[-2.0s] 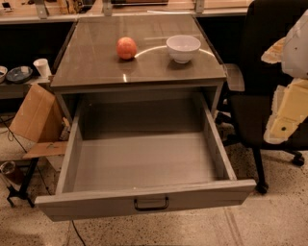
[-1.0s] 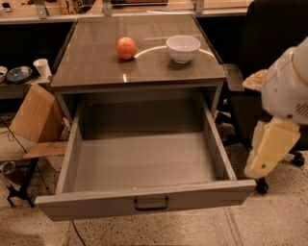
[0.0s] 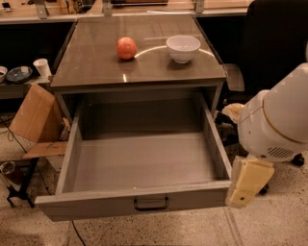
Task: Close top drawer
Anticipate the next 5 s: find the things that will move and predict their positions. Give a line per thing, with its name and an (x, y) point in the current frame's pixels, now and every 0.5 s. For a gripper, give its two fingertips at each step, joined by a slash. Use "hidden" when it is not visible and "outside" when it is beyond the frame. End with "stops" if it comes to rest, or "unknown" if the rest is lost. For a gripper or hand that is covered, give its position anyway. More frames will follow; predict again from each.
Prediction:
gray drawer with black handle: (145, 153) (145, 153) (145, 153) (145, 153) (145, 153) (145, 153) (145, 153) (145, 150) (144, 144) (144, 138) (144, 135)
robot gripper with yellow fingers: (224, 111)/(233, 205) (211, 152)/(216, 206) (198, 193)/(200, 208) (184, 220)/(186, 228) (170, 230)/(173, 238) (158, 230)/(161, 239) (150, 222)/(152, 231) (146, 219)/(148, 227) (142, 203)/(152, 236) (136, 187)/(152, 241) (131, 184)/(142, 227)

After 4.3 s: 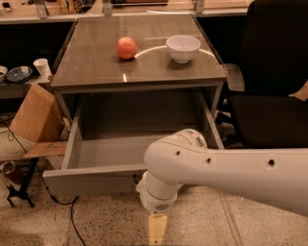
gray drawer with black handle: (144, 139) (144, 136) (144, 133) (143, 131) (143, 131) (143, 130) (143, 128) (143, 125) (142, 118) (142, 115) (142, 112)
robot gripper with yellow fingers: (138, 188)/(155, 244) (133, 185)/(145, 232) (128, 182)/(136, 218) (123, 183)/(127, 203) (119, 183)/(122, 191) (116, 177)/(119, 184) (113, 171)/(115, 178) (110, 158)/(114, 182) (108, 143)/(114, 191) (110, 140)/(116, 189) (112, 137)/(118, 187)

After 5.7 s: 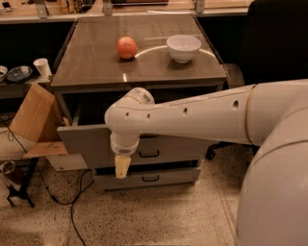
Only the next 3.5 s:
gray drawer with black handle: (142, 112) (142, 110) (141, 105) (141, 104) stops
robot gripper with yellow fingers: (116, 145)/(120, 177) (120, 137)/(122, 149) (121, 131)/(124, 137) (121, 125)/(123, 138) (120, 119)/(123, 151) (120, 119)/(123, 152) (121, 120)/(124, 156) (124, 122)/(125, 162)

